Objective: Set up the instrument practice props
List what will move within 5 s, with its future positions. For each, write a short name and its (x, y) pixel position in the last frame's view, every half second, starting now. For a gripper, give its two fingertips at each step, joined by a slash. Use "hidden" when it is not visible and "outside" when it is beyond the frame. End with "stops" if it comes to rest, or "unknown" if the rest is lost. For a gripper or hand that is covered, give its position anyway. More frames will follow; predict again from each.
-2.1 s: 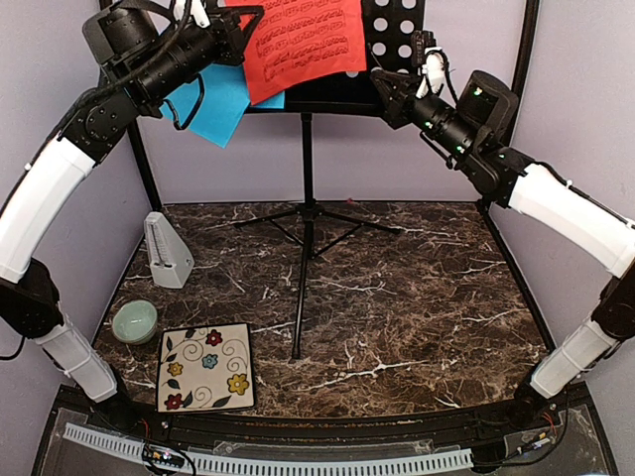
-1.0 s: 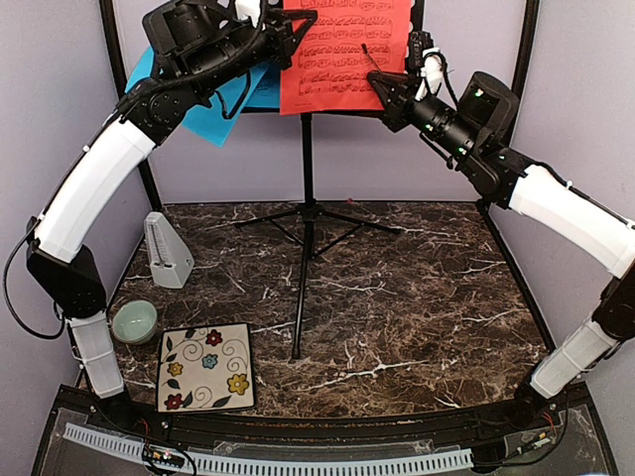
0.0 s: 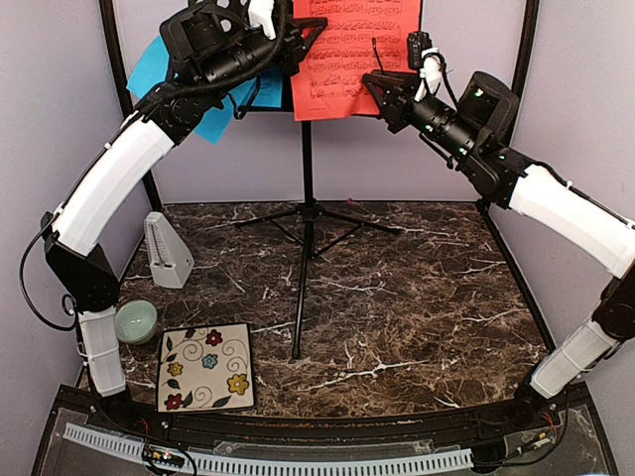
blue sheet music: (204, 84) (204, 86) (204, 86) (204, 86) (204, 86) (205, 84) (213, 72) (227, 56) stops
robot's left gripper: (320, 21)/(326, 24) (307, 12)/(330, 22) outside (213, 22)/(251, 35) (153, 140)/(187, 147) (177, 152)/(207, 157) (172, 72)/(196, 77) outside outside outside outside
robot's right gripper: (363, 78)/(371, 75) (356, 82)/(377, 73) (361, 72)/(390, 61) (381, 60)/(416, 51) (378, 81)/(413, 70) (384, 102)/(417, 92) (384, 105)/(417, 96) (382, 108)/(416, 98) (380, 111)/(413, 101) (377, 110)/(410, 99) (375, 107)/(408, 97)

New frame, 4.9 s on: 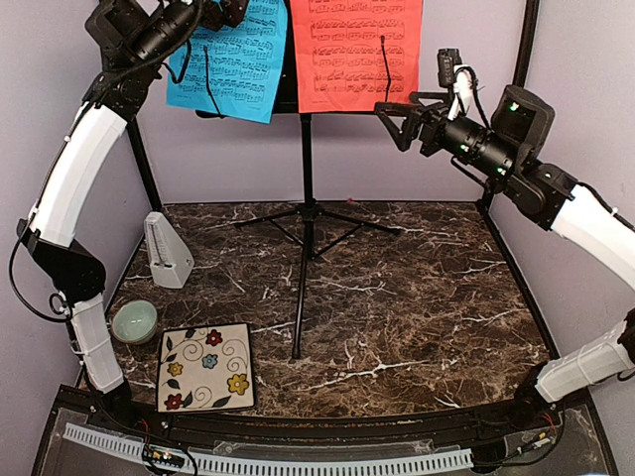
robot's left gripper: outside outside outside outside outside (148, 6)/(194, 11) (162, 8)/(206, 12) outside (167, 6)/(213, 8) (153, 12)/(197, 12) (143, 21)/(186, 18)

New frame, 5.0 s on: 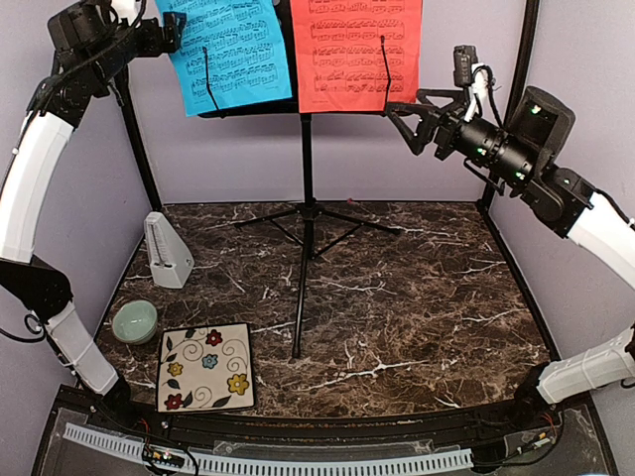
blue sheet music: (225, 50) (225, 49) (224, 52) (202, 84) stops
white metronome: (167, 253) (167, 253) (167, 253) (167, 253) (167, 253) (167, 253) (186, 257) (223, 264) (297, 302) (352, 302) (363, 302)
robot's left gripper: (142, 21)/(185, 19) (144, 32)/(186, 29) (128, 84)/(169, 81) (129, 202)/(162, 195) (137, 220)/(166, 214) (150, 231)/(171, 228) (162, 235)/(178, 234) (193, 223)/(208, 227) (279, 269)/(294, 283) (342, 260)/(362, 272) (354, 259)/(390, 276)
robot's right gripper: (386, 106)/(416, 94) (386, 109)/(417, 96) (386, 110)/(416, 97) (395, 120)/(424, 106) (409, 147)/(434, 130) (402, 186)/(426, 168) (386, 223)/(413, 212) (382, 234)/(406, 222) (384, 251)/(406, 241) (393, 269)/(418, 261) (403, 285)/(430, 283)

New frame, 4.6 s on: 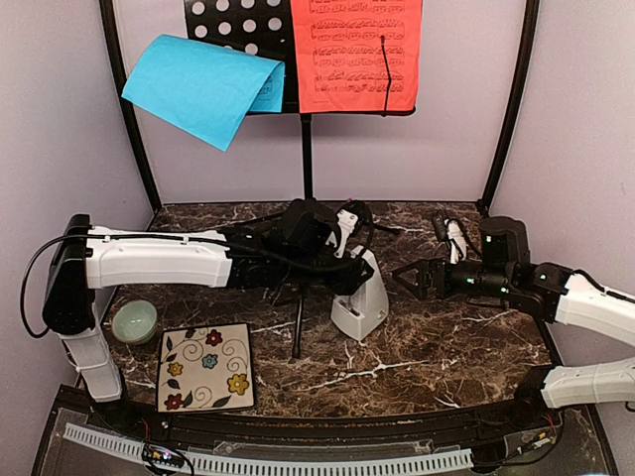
white metronome: (361, 298) (364, 303) (365, 306) (366, 307) (374, 321) (379, 328) stops
robot's left gripper: (350, 261)/(371, 272) (352, 251)/(388, 269) (310, 266)/(323, 276) (327, 277)/(337, 288) (343, 316)/(352, 327) (329, 325)/(346, 353) (343, 322)/(356, 355) (340, 325)/(352, 358) (338, 321)/(349, 353) (348, 316)/(353, 349) (354, 319)/(357, 349)
robot's right gripper: (394, 274)/(420, 267) (404, 290)/(430, 287) (398, 308)/(422, 307) (392, 306)/(414, 306) (385, 300)/(406, 301) (379, 293)/(398, 293) (391, 296)/(409, 295) (400, 313)/(418, 312) stops

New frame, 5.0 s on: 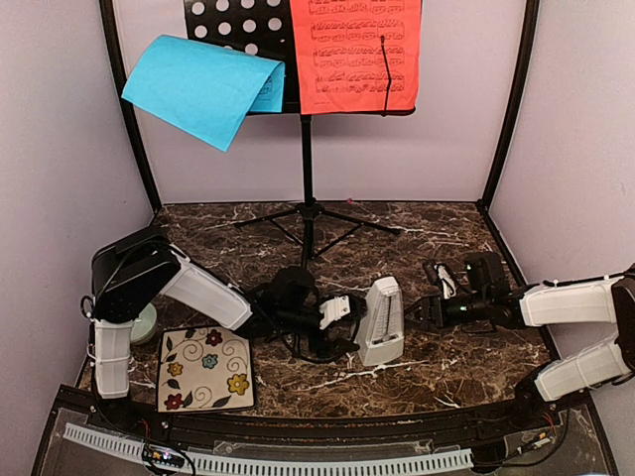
robot's left gripper: (354, 320)/(357, 349) (354, 323)/(356, 346) (354, 324)/(356, 345) (353, 317)/(356, 345) (355, 315)/(358, 344) (355, 315)/(358, 345) (357, 315)/(360, 345) (359, 316)/(359, 343) (359, 318)/(359, 342) (358, 319)/(359, 340) (357, 304)/(359, 337)
robot's right gripper: (400, 318)/(415, 316) (400, 317)/(416, 315) (401, 318)/(416, 316) (406, 319)/(423, 316) (406, 267)/(421, 265) (390, 280)/(405, 280) (391, 279)/(401, 278) (391, 279)/(400, 277) (391, 279)/(399, 277) (391, 279)/(399, 277) (392, 280)/(407, 277)

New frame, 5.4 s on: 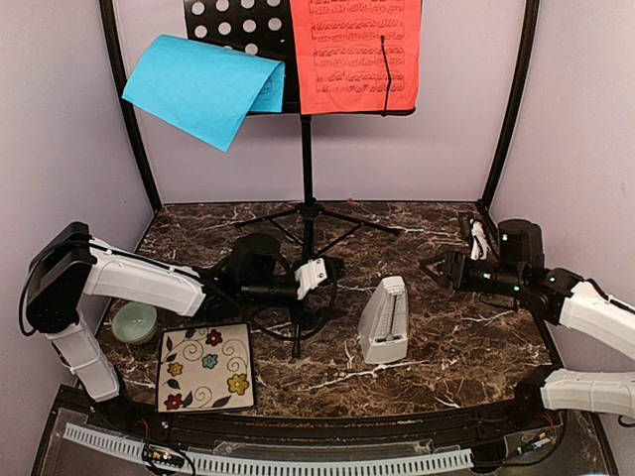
white metronome: (384, 324) (383, 324) (370, 325) (359, 325) (358, 325) (361, 316) (367, 296) (371, 282) (373, 281) (376, 271) (372, 263)
robot's left gripper: (338, 278)/(346, 314) (318, 285)/(331, 316) (312, 276)/(331, 304) (333, 298)/(361, 330) (349, 293)/(382, 319) (358, 292)/(384, 309) (372, 271)/(394, 299) (390, 256)/(401, 299) (393, 257)/(404, 301) (387, 240)/(405, 284) (375, 226)/(398, 266)
robot's right gripper: (421, 265)/(437, 268) (419, 340)/(429, 341) (386, 352)/(393, 352) (375, 346)/(384, 346) (394, 335)/(409, 335) (403, 330)/(419, 331) (402, 318)/(414, 314) (408, 310)/(417, 302) (391, 315)/(398, 303) (394, 305)/(397, 300) (409, 291)/(414, 285)

